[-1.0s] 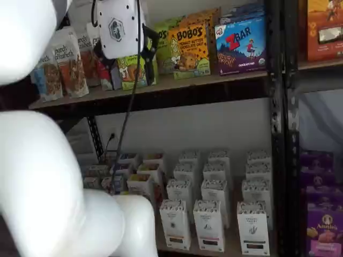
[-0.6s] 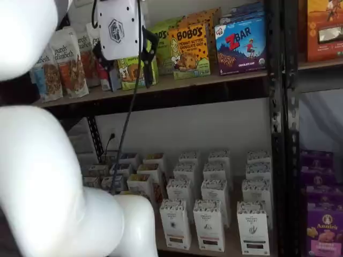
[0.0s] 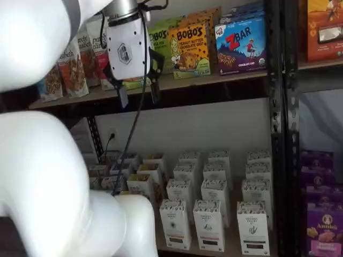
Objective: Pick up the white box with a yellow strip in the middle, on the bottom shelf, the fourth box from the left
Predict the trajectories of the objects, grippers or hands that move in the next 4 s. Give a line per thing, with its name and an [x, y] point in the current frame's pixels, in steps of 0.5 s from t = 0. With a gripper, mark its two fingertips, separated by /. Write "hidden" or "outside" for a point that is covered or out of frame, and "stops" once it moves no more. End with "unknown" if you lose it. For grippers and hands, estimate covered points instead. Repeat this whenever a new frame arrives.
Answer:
gripper: [126, 101]/[155, 97] [133, 130]/[160, 129] [134, 161]/[159, 161] [132, 180]/[155, 181] [131, 186]/[153, 188] [133, 193]/[154, 195] [142, 204]/[163, 205] [149, 210]/[169, 211] [156, 208]/[175, 209]

